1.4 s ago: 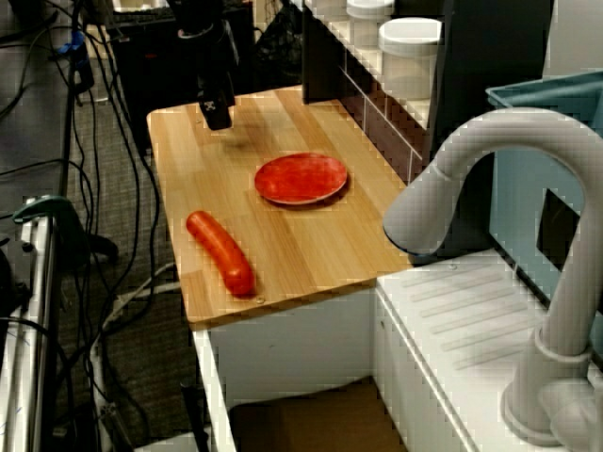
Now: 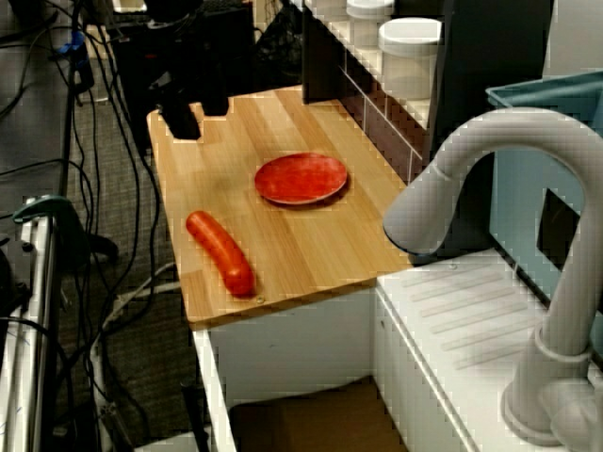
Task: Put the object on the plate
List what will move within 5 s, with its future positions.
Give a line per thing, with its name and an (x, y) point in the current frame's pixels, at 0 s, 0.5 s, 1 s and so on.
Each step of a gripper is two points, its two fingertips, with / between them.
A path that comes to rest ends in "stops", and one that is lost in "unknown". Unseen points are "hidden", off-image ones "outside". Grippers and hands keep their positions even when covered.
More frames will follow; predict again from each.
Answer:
red toy sausage: (222, 252) (222, 252) (222, 252) (224, 252) (226, 251) (233, 240) (252, 157) (293, 109) (306, 140) (304, 168) (308, 170)
black robot gripper: (188, 137)/(218, 115) (175, 175)/(210, 147) (168, 212)/(206, 180) (182, 238)/(220, 206) (204, 257)/(241, 225) (207, 245)/(233, 222) (227, 166)/(243, 145) (270, 119)/(281, 100) (285, 149)/(297, 130) (282, 176)/(298, 155) (274, 181)/(293, 155)

